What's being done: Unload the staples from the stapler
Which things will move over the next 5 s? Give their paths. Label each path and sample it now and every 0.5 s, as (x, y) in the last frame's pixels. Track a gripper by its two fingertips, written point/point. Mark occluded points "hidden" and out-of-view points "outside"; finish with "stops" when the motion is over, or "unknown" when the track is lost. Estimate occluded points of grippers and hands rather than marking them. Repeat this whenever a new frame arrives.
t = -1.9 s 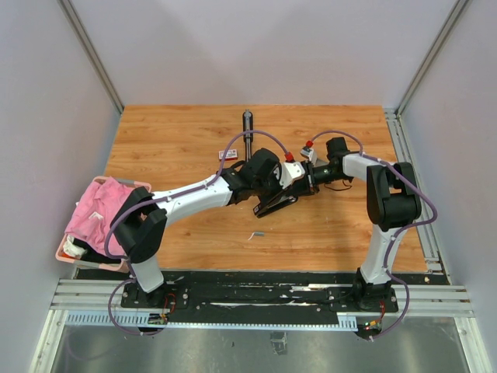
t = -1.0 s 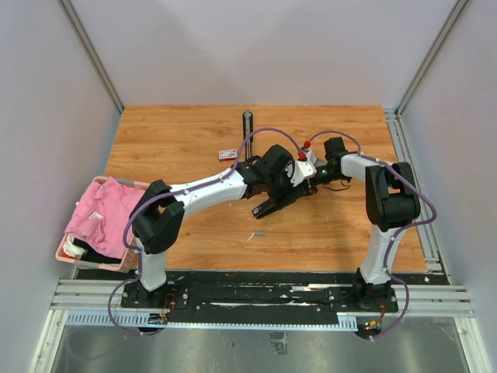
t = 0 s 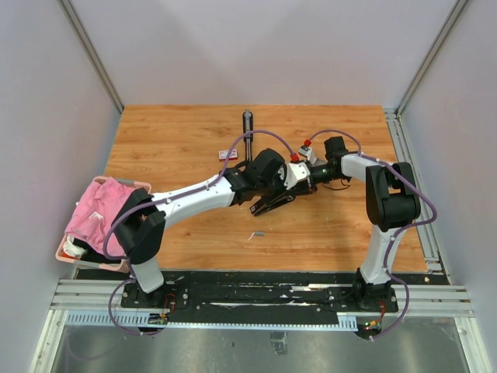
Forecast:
black stapler: (280, 200) (277, 201) (275, 201) (270, 202) stops
robot's left gripper: (278, 189)/(281, 196) (264, 188)/(268, 195) (247, 192)/(251, 199) (236, 201)/(240, 208) (234, 203)/(237, 210) (222, 201)/(228, 213) (216, 196)/(226, 216) (241, 186)/(249, 209) (250, 192)/(256, 213) (255, 201)/(258, 212) (256, 205)/(258, 211)
robot's right gripper: (285, 194)/(286, 195) (289, 192)/(290, 193) (292, 191)/(294, 192) (293, 192)/(294, 193) (293, 192)/(295, 193) (296, 192)/(298, 193) stops

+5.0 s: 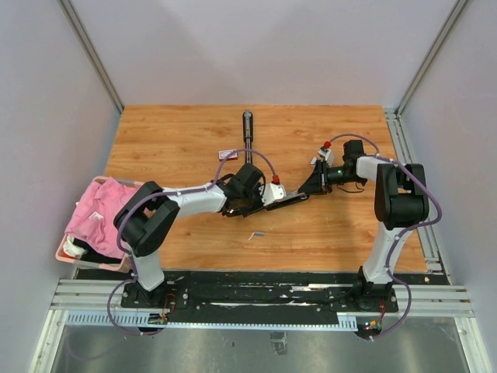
robot's left gripper: (256, 205)/(258, 211) (256, 205)/(258, 211) (256, 204)/(258, 210) (255, 205)/(257, 211) (258, 203)/(261, 208) (260, 204)/(263, 209) (260, 205)/(263, 209) (259, 203)/(262, 207) (260, 202)/(263, 206) (260, 201)/(263, 205) (251, 194)/(258, 202)
robot's right gripper: (299, 191)/(300, 193) (299, 192)/(302, 194) (301, 193)/(305, 196) (304, 187)/(311, 188) (297, 198)/(303, 181) (284, 211)/(285, 189) (274, 214)/(273, 193) (271, 208)/(271, 193) (268, 205)/(269, 191) (268, 203)/(269, 193) (266, 205)/(266, 195)

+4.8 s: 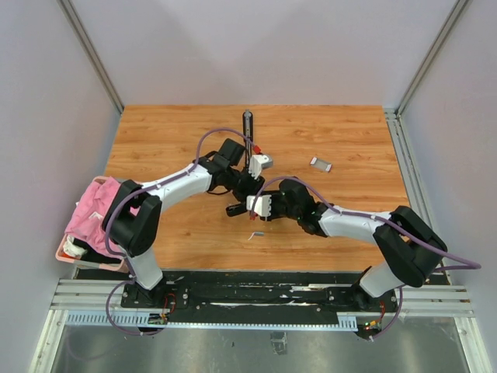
black stapler: (265, 204) (267, 207) (263, 208) (261, 213) (260, 216) (256, 212) (258, 213) (261, 213) (261, 203) (260, 193) (259, 187)
robot's left gripper: (257, 200)/(261, 205) (244, 181)/(253, 190) (241, 176)/(250, 186) (222, 170)/(232, 180) (210, 169)/(221, 179) (208, 168)/(220, 178) (207, 170)/(219, 180) (207, 170)/(219, 180) (208, 170)/(220, 181) (223, 163)/(232, 176) (230, 163)/(239, 178)
robot's right gripper: (267, 205)/(267, 195) (267, 212)/(267, 208) (266, 215)/(265, 211) (260, 217)/(259, 213) (256, 220)/(256, 216) (254, 213)/(254, 209) (257, 214)/(256, 211) (261, 218)/(260, 214) (264, 219)/(262, 216) (260, 199)/(259, 196) (255, 188)/(253, 185)

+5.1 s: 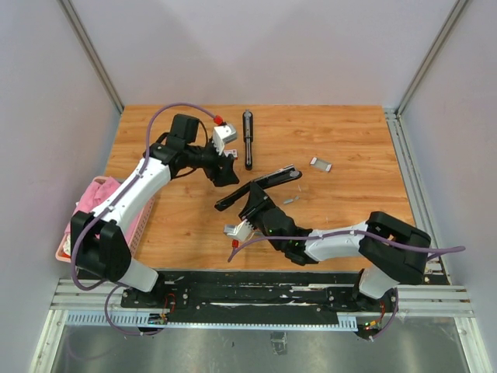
black stapler: (259, 186) (258, 185) (257, 184) (256, 181) (253, 174) (257, 171) (264, 164) (267, 154) (270, 149) (272, 146) (273, 147)
robot's left gripper: (231, 166)/(240, 181) (239, 175)/(247, 188) (248, 185)/(250, 190) (247, 184)/(249, 188) (245, 176)/(248, 179) (253, 174)/(257, 176) (262, 167)/(267, 169) (266, 152)/(271, 153) (268, 148)/(273, 149) (270, 148)/(275, 148) (270, 149)/(279, 149)
robot's right gripper: (254, 185)/(252, 183) (250, 182)/(249, 181) (252, 184)/(251, 182) (254, 184)/(250, 176) (275, 168)/(278, 154) (310, 163)/(323, 144) (315, 165)/(331, 146) (323, 163)/(341, 145) stops

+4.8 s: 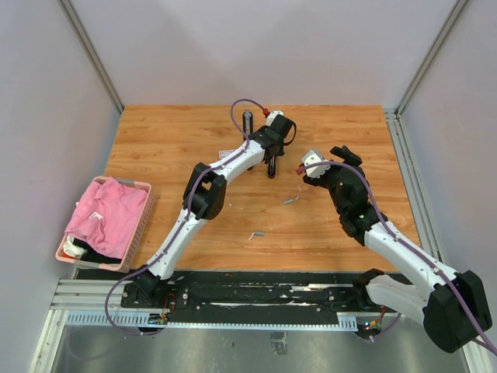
robot's left gripper: (270, 149)/(277, 149) (269, 147)/(289, 147) (254, 109)/(280, 110) (167, 149)/(196, 155) (154, 193)/(182, 204) (158, 194)/(185, 206) (157, 192)/(184, 203) (176, 158)/(202, 166) (208, 136)/(231, 141) (229, 132)/(251, 135) (238, 134)/(258, 136)
robot's right gripper: (325, 163)/(344, 146) (325, 164)/(344, 146) (317, 161)/(337, 142) (291, 160)/(310, 142) (273, 169)/(290, 153) (271, 180)/(287, 165) (273, 180)/(289, 165) (277, 178)/(292, 163) (285, 172)/(301, 158) (308, 151)/(329, 137) (313, 163)/(335, 151)

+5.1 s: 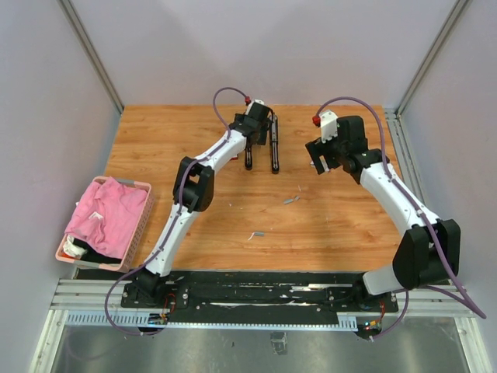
black stapler: (248, 140) (250, 140) (250, 140) (250, 150) (249, 162) (246, 173) (234, 192) (231, 208) stops
robot's left gripper: (240, 136)/(258, 138) (247, 136)/(253, 136) (247, 136)/(253, 136) (247, 146)/(253, 146) (251, 145)/(257, 145) (243, 166)/(249, 167) (234, 188)/(239, 188) (234, 200)/(238, 200) (232, 200)/(236, 200) (229, 200)/(233, 200) (221, 203)/(229, 202)
robot's right gripper: (316, 162)/(338, 150) (315, 163)/(337, 151) (316, 161)/(338, 150) (317, 161)/(340, 150) (317, 161)/(339, 150) (303, 172)/(320, 156) (272, 193)/(271, 167) (258, 205)/(251, 182) (251, 203)/(245, 186) (249, 202)/(247, 195) (249, 207)/(248, 201)

